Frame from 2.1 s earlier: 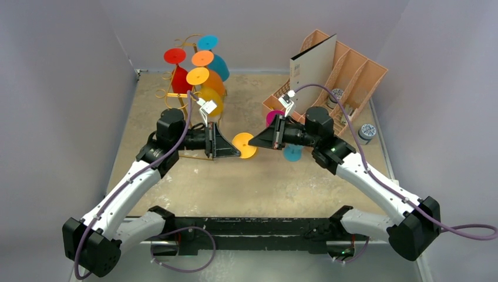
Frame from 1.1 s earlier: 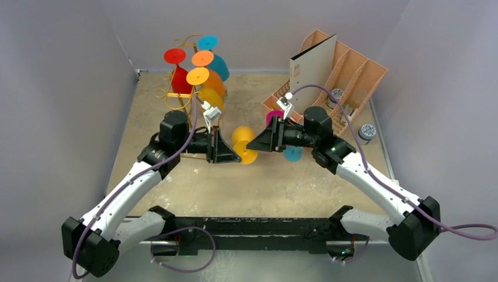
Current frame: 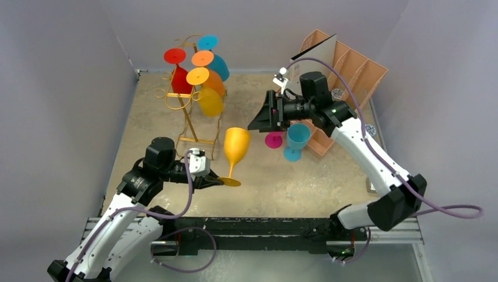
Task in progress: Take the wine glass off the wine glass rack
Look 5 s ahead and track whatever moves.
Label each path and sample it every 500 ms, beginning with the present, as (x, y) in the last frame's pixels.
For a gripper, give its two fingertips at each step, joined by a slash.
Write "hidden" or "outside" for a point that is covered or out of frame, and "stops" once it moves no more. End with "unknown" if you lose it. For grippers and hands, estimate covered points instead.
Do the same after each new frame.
yellow wine glass: (236, 150) (238, 150) (243, 151) (247, 152) (253, 151) (257, 146) (250, 137) (247, 131) (246, 120) (250, 118) (252, 115)
robot's left gripper: (224, 181)/(224, 182) (224, 182)/(223, 184) (225, 182)/(224, 183) (224, 179)/(224, 185) (221, 166)/(220, 191) (184, 142)/(203, 161) (149, 134)/(178, 145) (151, 133)/(181, 140) (142, 124)/(171, 123) (144, 120)/(171, 117) (143, 121)/(170, 118)
robot's right gripper: (249, 127)/(259, 130) (241, 125)/(248, 129) (241, 135)/(242, 136) (242, 137)/(242, 137) (246, 136)/(246, 136) (253, 134)/(253, 134) (239, 133)/(239, 133) (233, 134)/(233, 134) (235, 120)/(235, 120) (240, 118)/(240, 118) (242, 115)/(242, 115)

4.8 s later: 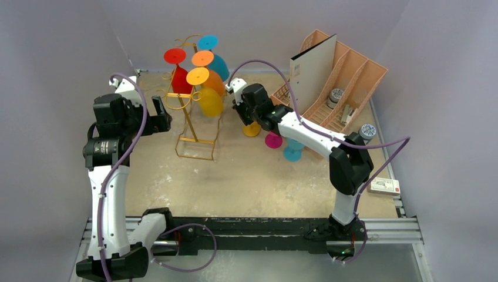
robot's left gripper: (143, 121)/(170, 117) (143, 122)/(170, 118) (146, 121)/(173, 118) (149, 120)/(174, 117) (147, 118)/(172, 113) (139, 100)/(166, 93) (140, 83)/(166, 76) (145, 69)/(167, 63) (154, 63)/(171, 55) (163, 61)/(175, 53) (164, 59)/(172, 53)
robot's right gripper: (241, 114)/(241, 114) (244, 114)/(244, 114) (244, 116)/(245, 115) (242, 115)/(246, 113) (240, 106)/(249, 100) (249, 120)/(260, 112) (254, 148)/(263, 140) (254, 159)/(262, 151) (258, 161)/(267, 154) (260, 162)/(270, 156) (260, 163)/(270, 157)

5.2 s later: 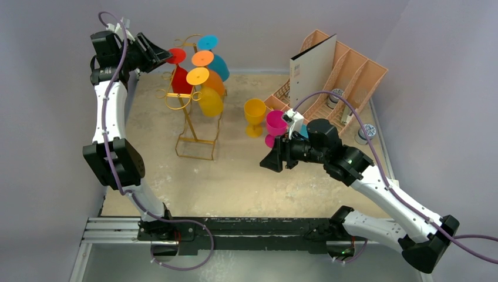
red wine glass: (180, 74) (180, 74) (180, 74) (180, 74) (174, 72) (169, 68) (169, 67) (170, 67) (163, 67) (145, 67) (130, 84)
robot's left gripper: (165, 59)/(171, 54) (168, 57)/(171, 54) (169, 57)/(171, 54) (168, 58)/(171, 55) (167, 56)/(169, 54) (167, 53)/(167, 53) (169, 53)/(169, 52) (166, 52)/(166, 52) (157, 47)/(157, 47) (134, 49)/(134, 48) (131, 79)/(131, 78)

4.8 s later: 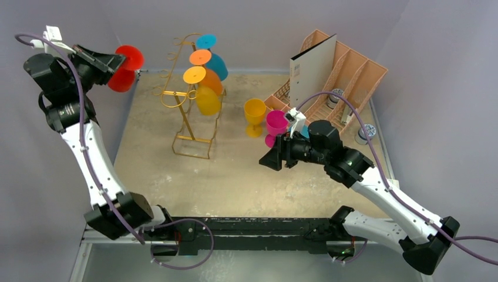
red wine glass: (124, 69) (140, 114) (173, 131) (217, 151) (234, 150) (239, 148) (242, 149) (243, 153) (246, 152) (247, 149) (246, 146)
robot's left gripper: (122, 56)/(122, 55) (138, 95)/(139, 95) (171, 115)/(171, 114) (218, 145)/(218, 145) (236, 148)/(236, 149) (240, 147)/(240, 147) (241, 148)/(241, 149) (241, 148)/(242, 149) (240, 153)/(243, 158) (244, 158)/(245, 160) (245, 157)/(246, 157)
robot's right gripper: (260, 160)/(270, 155) (268, 155)/(280, 151) (267, 153)/(280, 150) (259, 144)/(271, 143) (249, 147)/(256, 144) (244, 152)/(248, 150) (243, 150)/(244, 149) (244, 150)/(244, 150) stops

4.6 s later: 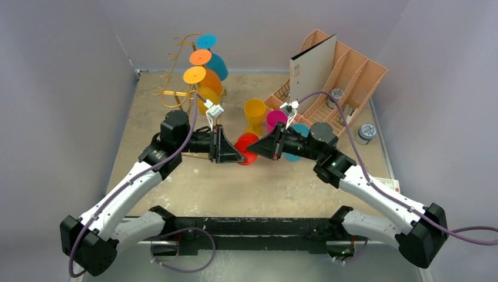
red wine glass: (247, 149) (245, 145) (243, 142) (237, 142) (233, 143) (233, 143) (236, 146) stops
robot's left gripper: (245, 157)/(245, 158) (246, 157)/(246, 158) (242, 158)/(242, 159) (233, 171)/(233, 173) (227, 175)/(227, 177) (223, 173)/(223, 174) stops
robot's right gripper: (247, 147)/(247, 147) (247, 147)/(247, 147) (245, 149)/(249, 145) (261, 140)/(271, 131) (255, 137)/(270, 132) (249, 132)/(261, 128) (240, 123)/(250, 121) (236, 131)/(242, 129) (235, 135)/(238, 134) (234, 134)/(240, 132) (231, 135)/(236, 135)

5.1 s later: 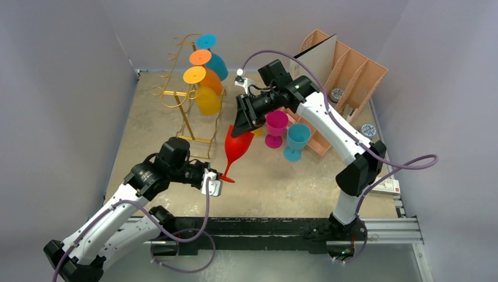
red wine glass: (237, 149) (237, 149) (237, 150) (239, 150) (252, 156) (280, 161) (301, 157) (313, 157) stops
robot's left gripper: (223, 175)/(223, 176) (223, 175)/(222, 177) (222, 175)/(222, 177) (223, 174)/(222, 178) (224, 163)/(221, 187) (215, 150)/(227, 169) (208, 140)/(226, 154) (208, 139)/(227, 153) (208, 139)/(227, 152) (199, 135)/(220, 147) (193, 134)/(216, 144)
robot's right gripper: (231, 136)/(235, 136) (233, 137)/(234, 137) (232, 137)/(234, 137) (233, 136)/(233, 136) (248, 144)/(248, 144) (276, 160)/(276, 160) (296, 154)/(296, 154) (306, 155)/(306, 155) (307, 154)/(307, 154) (305, 150)/(305, 150) (303, 151)/(308, 150)

